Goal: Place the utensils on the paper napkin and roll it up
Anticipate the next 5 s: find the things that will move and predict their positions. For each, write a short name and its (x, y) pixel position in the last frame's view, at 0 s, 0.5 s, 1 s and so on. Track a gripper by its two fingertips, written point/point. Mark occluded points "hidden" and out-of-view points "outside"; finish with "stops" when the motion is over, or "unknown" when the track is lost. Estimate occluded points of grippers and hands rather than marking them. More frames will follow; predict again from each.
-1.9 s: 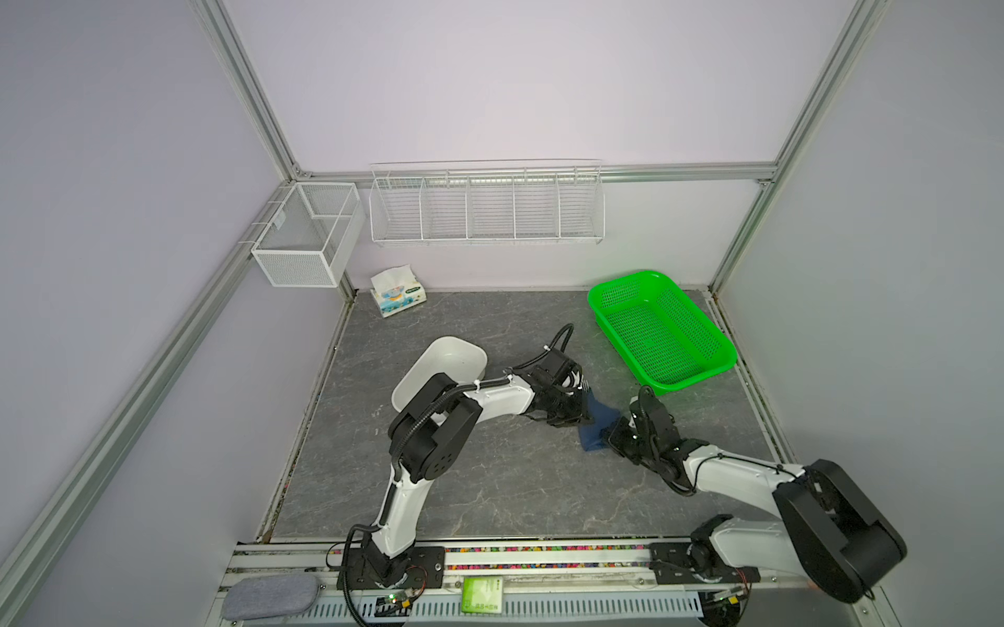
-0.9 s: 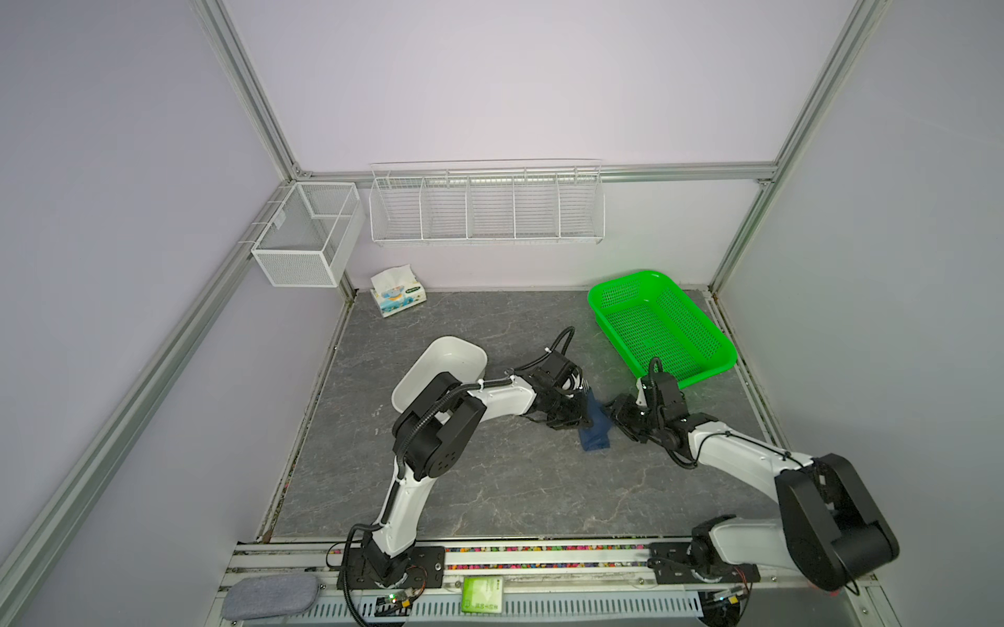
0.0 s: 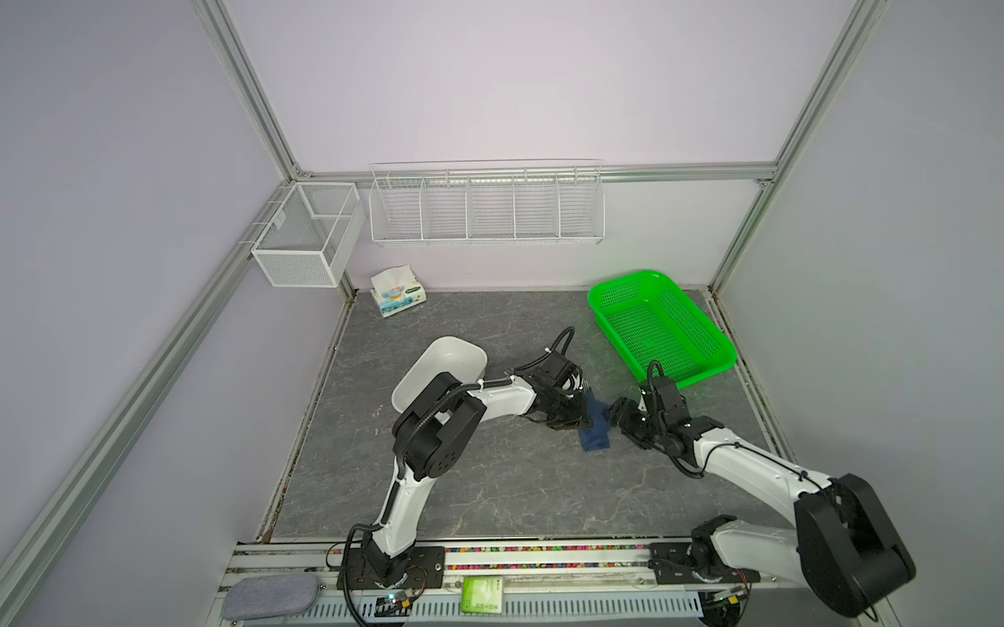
blue napkin roll with utensils: (595, 419) (593, 419) (592, 419) (591, 419) (591, 419) (591, 419) (591, 418) (586, 417) (585, 414) (585, 401) (587, 383)
left gripper: (588, 414)/(588, 423) (588, 414)/(588, 423) (590, 414)/(590, 423) (591, 414)/(590, 423) (591, 414)/(590, 423) (591, 414)/(590, 423) (591, 413)/(590, 422) (585, 408)/(583, 415) (563, 405)/(562, 410) (566, 389)/(565, 395) (574, 365)/(574, 378)
right gripper: (610, 404)/(604, 414) (602, 406)/(598, 415) (598, 409)/(595, 418) (595, 409)/(593, 419) (593, 409)/(592, 417) (591, 409)/(591, 417) (590, 409)/(590, 417) (588, 409)/(588, 415) (586, 407)/(586, 412) (584, 394)/(584, 399) (585, 376)/(585, 382)

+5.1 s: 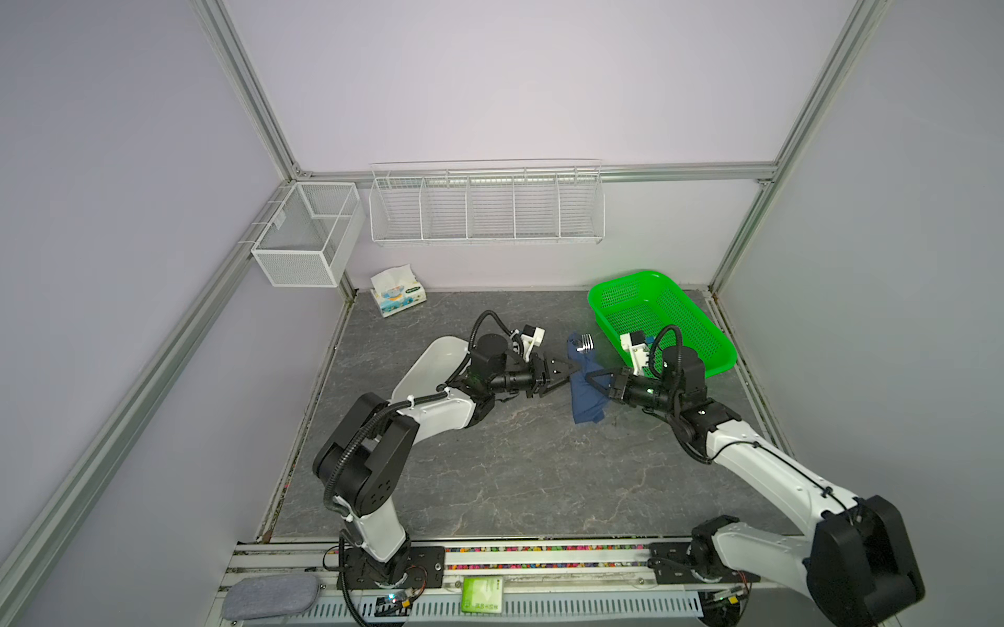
left gripper: (576, 362)/(576, 376) (581, 361)/(581, 373) (589, 361)/(589, 369) (594, 357)/(594, 363) (594, 353)/(594, 360) stops

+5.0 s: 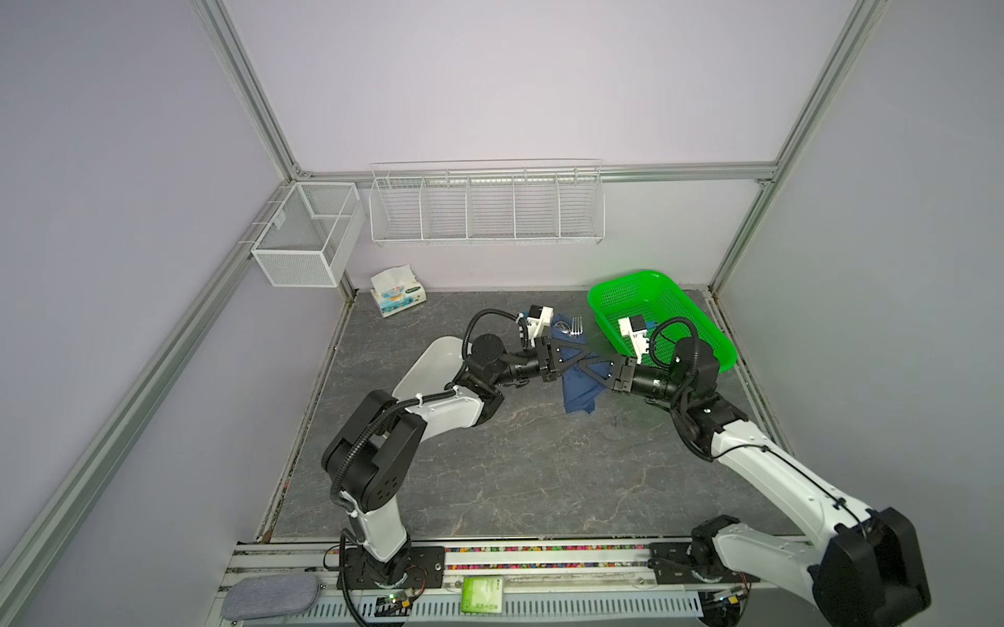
blue napkin roll with utensils: (577, 367) (574, 364) (572, 362) (568, 367) (553, 359) (542, 346) stops
green plastic basket: (660, 329) (660, 329) (660, 329) (659, 331) (658, 332) (649, 333) (641, 340) (634, 347) stops
left gripper: (588, 350)/(588, 354) (585, 345)/(585, 351) (582, 347)/(582, 351) (576, 351)/(576, 356) (563, 342)/(563, 347) (548, 329)/(548, 334) stops
right gripper: (577, 361)/(577, 367) (585, 359)/(584, 365) (614, 361)/(611, 369) (631, 351)/(629, 357) (633, 347)/(632, 355) (620, 344)/(617, 351) (615, 339)/(612, 345) (610, 335)/(608, 340) (580, 344)/(579, 350) (551, 354)/(550, 361) (547, 350)/(547, 358)

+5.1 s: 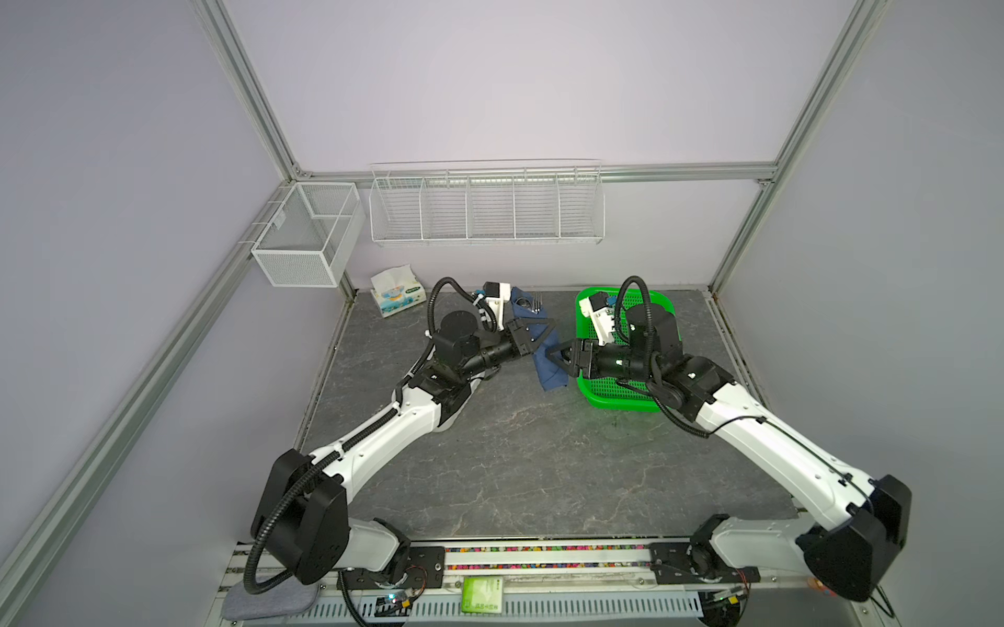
blue napkin roll with utensils: (543, 342) (546, 341) (547, 339) (549, 337) (549, 337) (549, 337) (549, 335) (552, 332) (554, 328) stops
left gripper: (549, 326)/(549, 331) (554, 323)/(554, 328) (560, 320)/(560, 324) (562, 318)/(562, 323) (563, 318)/(563, 323) (563, 317)/(563, 321) (565, 317)/(565, 321) (567, 317)/(567, 322) stops

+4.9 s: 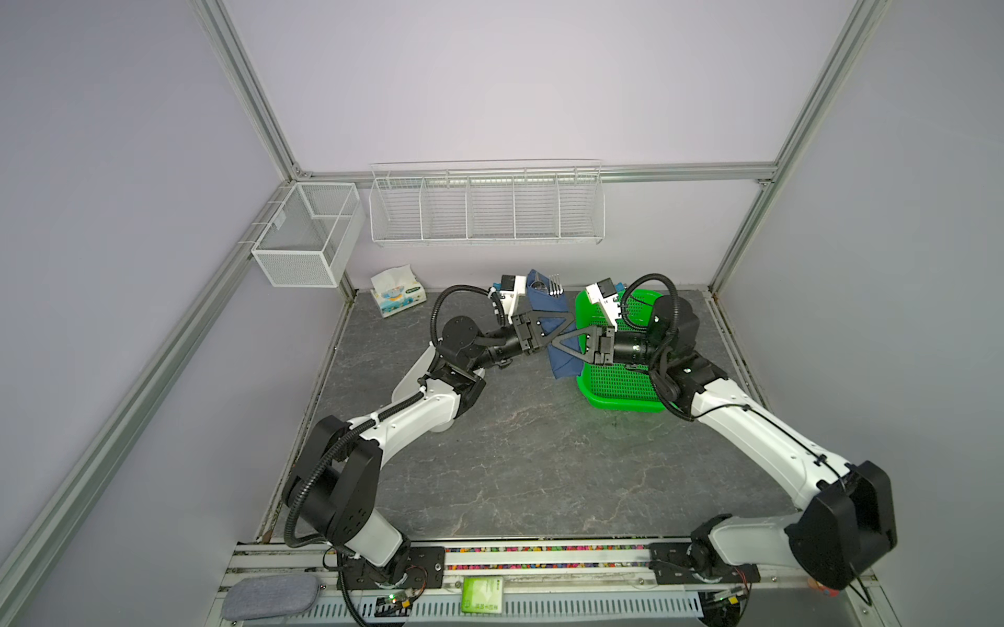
blue napkin roll with utensils: (555, 324) (559, 326) (557, 326) (559, 329) (560, 334) (573, 350) (576, 353) (578, 358) (577, 373) (575, 383) (573, 389)
green plastic basket: (632, 348) (632, 348) (632, 348) (632, 348) (632, 348) (632, 348) (628, 344) (609, 348) (572, 372) (554, 382) (549, 382)
left gripper: (574, 315)/(574, 320) (573, 313)/(573, 318) (573, 315)/(573, 320) (574, 317)/(574, 321) (574, 323)/(574, 328) (585, 340)/(585, 345) (590, 345)/(590, 350) (593, 350)/(593, 355) (584, 366)/(583, 371) (577, 377)/(575, 384) (573, 384)/(571, 392)
right gripper: (552, 339)/(552, 345) (554, 339)/(554, 345) (554, 339)/(554, 345) (560, 340)/(560, 346) (602, 331)/(601, 337) (690, 359)/(689, 367) (678, 364)/(675, 372) (656, 372)/(653, 379) (624, 390)/(621, 398) (609, 399)/(606, 407) (604, 401)/(601, 409)

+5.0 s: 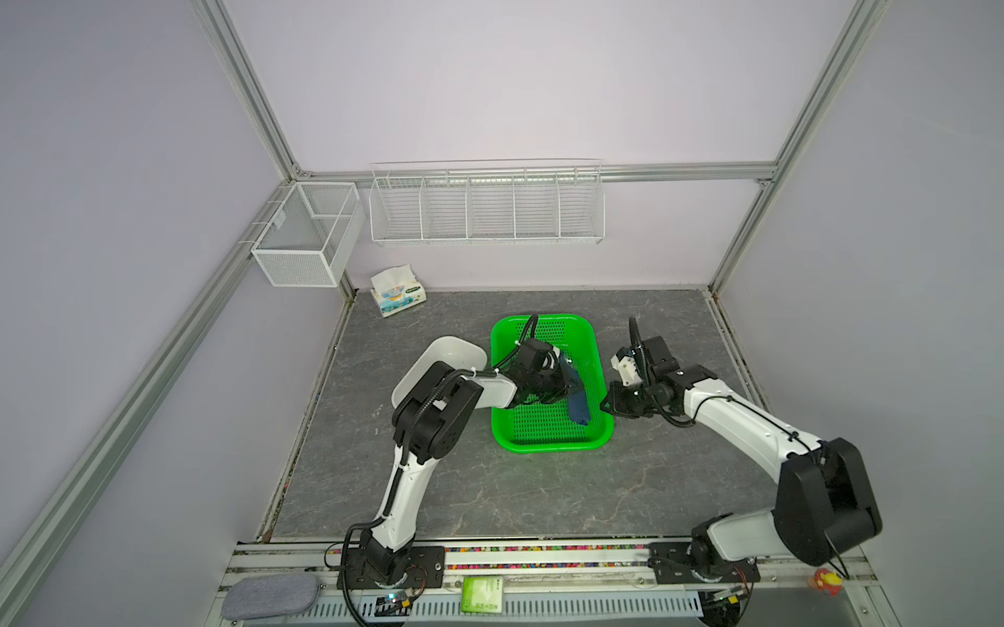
left gripper: (573, 384)/(571, 392) (574, 382)/(573, 392) (581, 380)/(577, 390) (582, 379)/(578, 389) (572, 384)/(568, 392) (565, 391)/(562, 399) (564, 394)/(561, 403) (562, 394)/(559, 403) (568, 403)/(564, 411) (566, 403)/(563, 412) (564, 375)/(560, 385)

